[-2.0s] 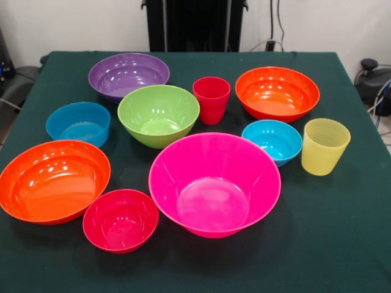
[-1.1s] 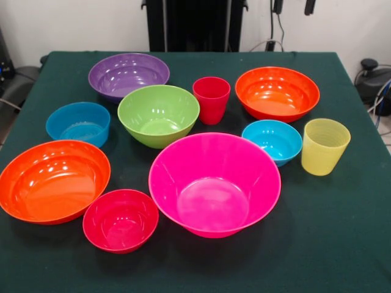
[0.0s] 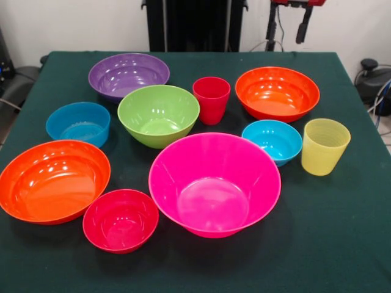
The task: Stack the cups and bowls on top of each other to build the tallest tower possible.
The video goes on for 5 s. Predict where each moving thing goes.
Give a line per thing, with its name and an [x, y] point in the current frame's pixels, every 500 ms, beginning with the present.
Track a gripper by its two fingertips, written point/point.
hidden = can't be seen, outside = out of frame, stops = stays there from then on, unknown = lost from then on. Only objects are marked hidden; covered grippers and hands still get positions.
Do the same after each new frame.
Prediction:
gripper: [299, 43]/[277, 41] [293, 51]/[272, 49] [288, 54]/[267, 51] [287, 54]/[266, 51] [287, 56]/[267, 53] [296, 65]/[275, 62] [299, 67]/[278, 63] [302, 68]/[280, 64] [312, 74]/[290, 70] [311, 90]/[288, 85] [311, 104]/[287, 99]

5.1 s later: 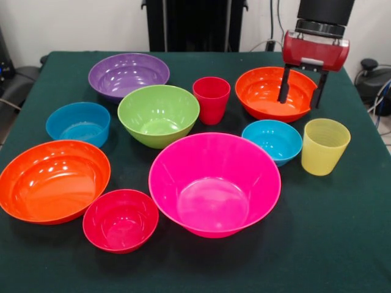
gripper: [312, 108]/[289, 103] [318, 118]/[294, 113] [315, 123]/[291, 118] [304, 128]/[280, 123] [293, 133]/[269, 127] [292, 134]/[269, 128] [293, 135]/[270, 129] [293, 142]/[271, 135] [292, 144]/[270, 137] [293, 148]/[271, 142] [296, 152]/[274, 145]

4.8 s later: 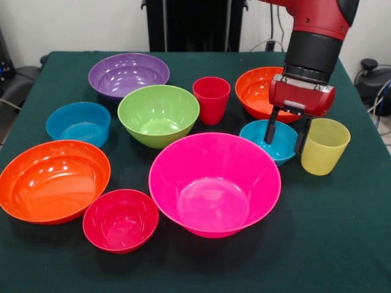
gripper: [296, 152]/[274, 145] [296, 154]/[274, 147] [298, 156]/[276, 148] [298, 155]/[277, 148] [297, 155]/[275, 147] [298, 148]/[275, 141] [295, 143]/[272, 135] [287, 148]/[264, 139] [297, 156]/[272, 147] [319, 161]/[290, 152] [332, 168]/[301, 159]

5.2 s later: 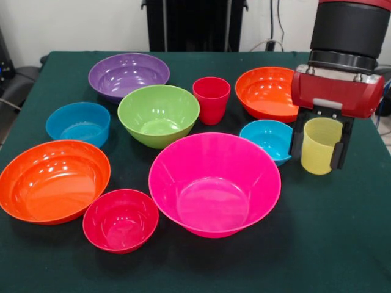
gripper: [332, 168]/[301, 159] [323, 177]/[293, 168] [313, 181]/[285, 172] [310, 183]/[282, 174] [306, 183]/[278, 173] [301, 180]/[273, 171] [293, 175]/[264, 166] [292, 175]/[264, 166] [291, 176]/[263, 166] [291, 176]/[263, 167] [287, 182]/[260, 172]

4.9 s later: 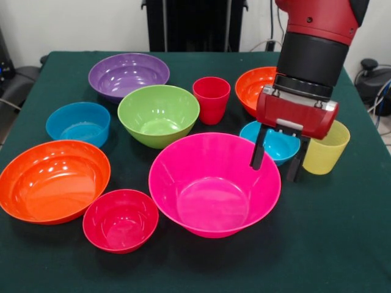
gripper: [290, 178]/[262, 169] [281, 187]/[255, 178] [285, 198]/[260, 189] [284, 202]/[259, 193] [274, 195]/[268, 192] [269, 192]/[269, 192] [276, 195]/[260, 189] [281, 197]/[255, 188] stops

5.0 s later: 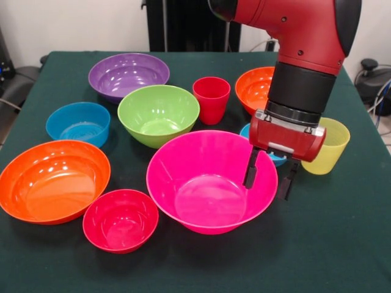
large pink bowl: [212, 181] [212, 181] [212, 181] [212, 181] [212, 181] [210, 181] [210, 181] [210, 181] [210, 181] [221, 171] [228, 161]
gripper: [280, 198]/[254, 189] [284, 208]/[258, 199] [279, 213]/[254, 204] [278, 213]/[254, 204] [278, 212]/[253, 204] [265, 204]/[261, 202] [263, 200]/[261, 199] [263, 200]/[261, 199] [263, 197]/[263, 197] [269, 184]/[269, 184] [280, 171]/[280, 171]

